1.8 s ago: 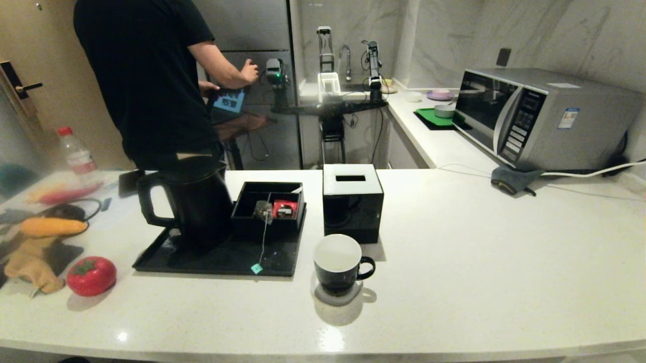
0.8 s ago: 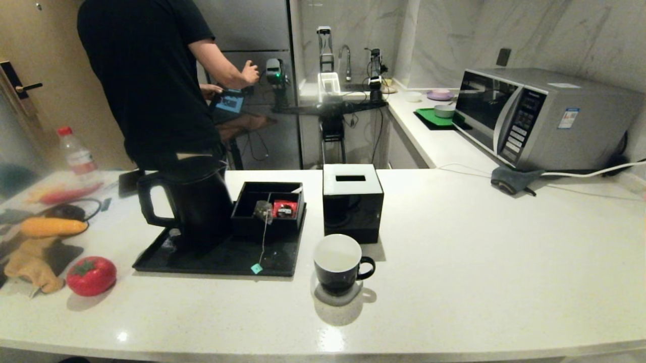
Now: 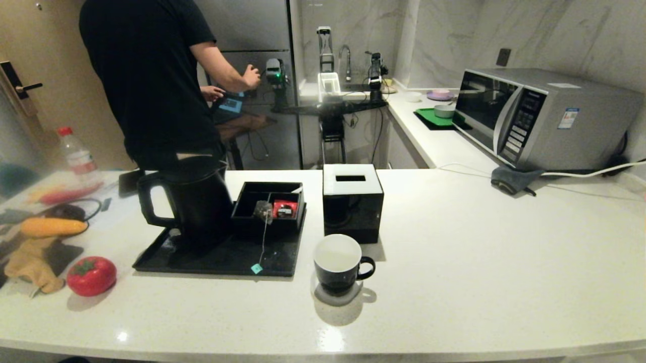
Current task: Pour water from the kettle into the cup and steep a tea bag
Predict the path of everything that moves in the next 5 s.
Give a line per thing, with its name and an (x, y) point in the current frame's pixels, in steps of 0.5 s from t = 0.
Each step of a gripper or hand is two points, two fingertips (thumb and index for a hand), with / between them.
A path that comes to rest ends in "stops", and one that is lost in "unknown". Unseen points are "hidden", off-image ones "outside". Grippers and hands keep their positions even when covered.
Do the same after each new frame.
hand on the right: (252, 68)/(259, 72) (253, 69)/(260, 73) (255, 70)/(262, 74) (253, 66)/(260, 70) (245, 60)/(252, 62) (236, 57)/(241, 56) (230, 57)/(236, 57) (230, 57)/(236, 59) (229, 57)/(235, 59) (231, 59)/(237, 60) (235, 58)/(240, 58)
hand on the left: (215, 90)/(224, 95) (217, 91)/(226, 95) (216, 90)/(225, 94) (214, 88)/(223, 92) (207, 84)/(215, 86) (199, 79)/(205, 82) outside outside outside outside outside
robot's left gripper: outside (21, 206)/(23, 206) (45, 225)/(47, 224) (96, 245)/(98, 245) (122, 226)/(123, 226) (116, 221)/(136, 217) (99, 206)/(140, 199) (101, 209)/(149, 200) (108, 205)/(156, 197) (115, 202)/(162, 194) (119, 200)/(165, 192)

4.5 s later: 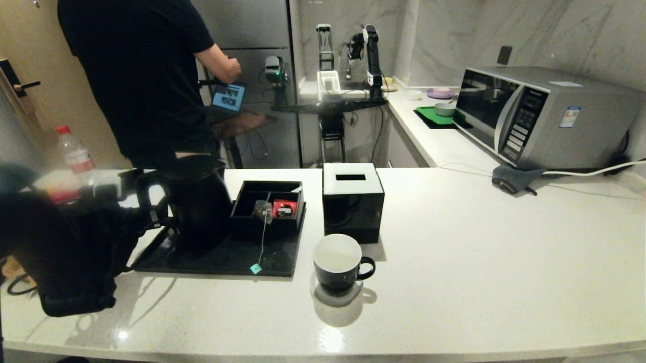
hand on the right: (231, 59)/(237, 61) (235, 58)/(240, 58) (236, 57)/(241, 57) (236, 57)/(242, 56) (235, 57)/(241, 56) (230, 63)/(236, 63) (224, 69)/(230, 70) (219, 76)/(224, 78) (216, 86)/(220, 91) (213, 96)/(215, 103) (209, 103)/(210, 111)
robot's left gripper: (115, 202)/(162, 194) (119, 199)/(166, 192) (122, 197)/(168, 190) (124, 190)/(169, 183) (125, 192)/(170, 185) (135, 192)/(178, 188) (134, 191)/(176, 188) (132, 187)/(173, 185) (135, 185)/(175, 183) (137, 181)/(176, 179) (141, 177)/(180, 176)

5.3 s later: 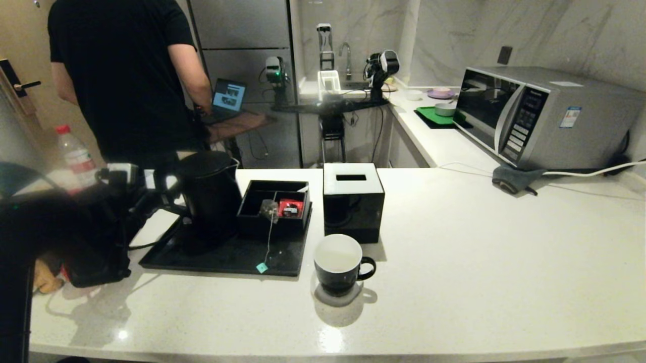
black electric kettle: (203, 196) (206, 195) (204, 195) (199, 195) (196, 195) (190, 195) (186, 191) (182, 185) (180, 183) (185, 188) (199, 196)
hand on the right: (207, 106)/(207, 114) (207, 106)/(208, 114) (207, 102)/(209, 109) (204, 98)/(210, 104) (194, 94)/(201, 97) (170, 85)/(177, 88) (172, 98)/(177, 104) (181, 125)/(185, 133) (177, 131)/(180, 139) (194, 131)/(198, 140) (231, 125)/(236, 135)
robot's left gripper: (143, 175)/(181, 174) (145, 171)/(183, 170) (155, 172)/(174, 172) (157, 172)/(166, 172) (151, 171)/(160, 170) (138, 164)/(149, 163) (133, 163)/(143, 162) (125, 151)/(135, 150) (120, 153)/(131, 152) (126, 151)/(138, 150) (146, 155)/(158, 155)

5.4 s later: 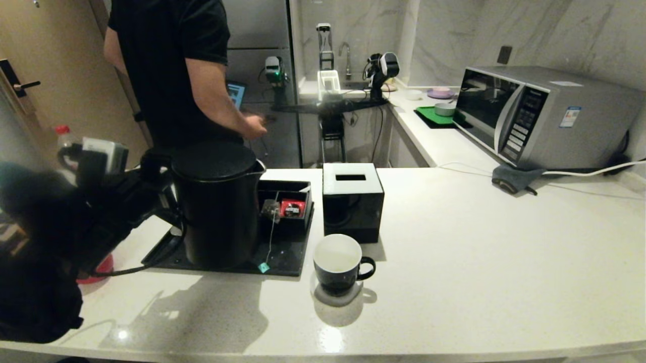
black electric kettle: (210, 204) (222, 214) (238, 221) (243, 220) (249, 221) (254, 225) (257, 228) (260, 227) (262, 226) (265, 225) (268, 224)
hand on the right: (260, 120)/(268, 130) (268, 66)/(272, 77) (258, 10)/(263, 14) outside outside outside (237, 17)/(244, 20) (250, 76)/(256, 83) (265, 112)/(268, 121) (304, 119)/(306, 129) (363, 122)/(367, 133)
robot's left gripper: (158, 156)/(171, 158) (169, 161)/(182, 164) (190, 161)/(202, 165) (195, 157)/(207, 162) (203, 157)/(215, 162) (211, 158)/(223, 165) (214, 156)/(226, 163) (224, 155)/(234, 163) (226, 156)/(237, 164) (230, 156)/(240, 164) (235, 157)/(245, 165)

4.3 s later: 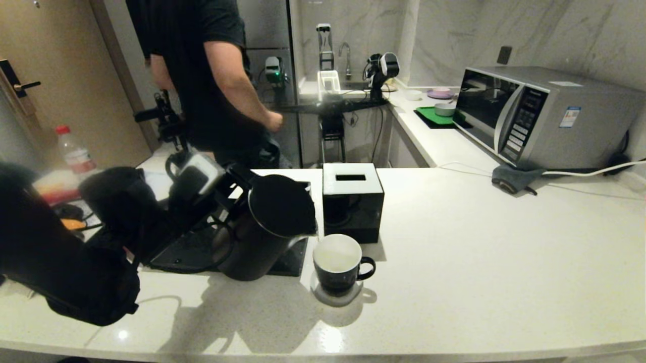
hand on the right: (279, 117)/(280, 127) (353, 123)/(357, 134) (375, 119)/(377, 129) (399, 91)/(399, 99) (408, 69)/(406, 76) (403, 57)/(401, 66) outside outside (393, 82)/(395, 88) (394, 81)/(396, 87) (398, 77)/(397, 83)
robot's left gripper: (228, 156)/(239, 164) (234, 156)/(245, 165) (238, 157)/(247, 166) (241, 154)/(250, 163) (240, 149)/(250, 158) (240, 147)/(250, 156) (243, 147)/(252, 156) stops

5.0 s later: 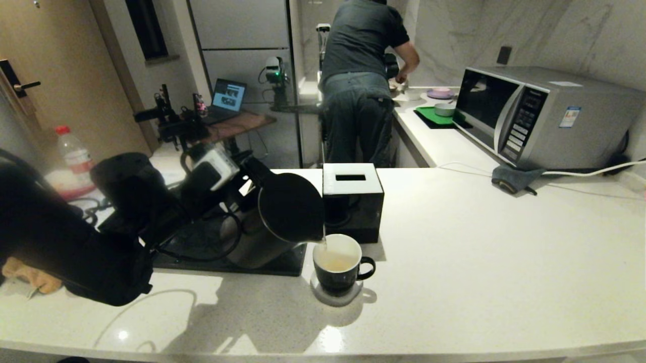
black electric kettle: (272, 219) (272, 219) (270, 216) (268, 210) (264, 205) (226, 190) (185, 174) (169, 174) (173, 183) (180, 189) (189, 194)
robot's left gripper: (246, 145)/(255, 154) (246, 145)/(255, 155) (242, 144)/(252, 153) (236, 142)/(246, 150) (229, 140)/(240, 147) (184, 135)/(197, 139) (120, 131)/(134, 132) (100, 143)/(114, 141) (114, 160)/(127, 158) (123, 165)/(135, 163) (137, 167)/(148, 166)

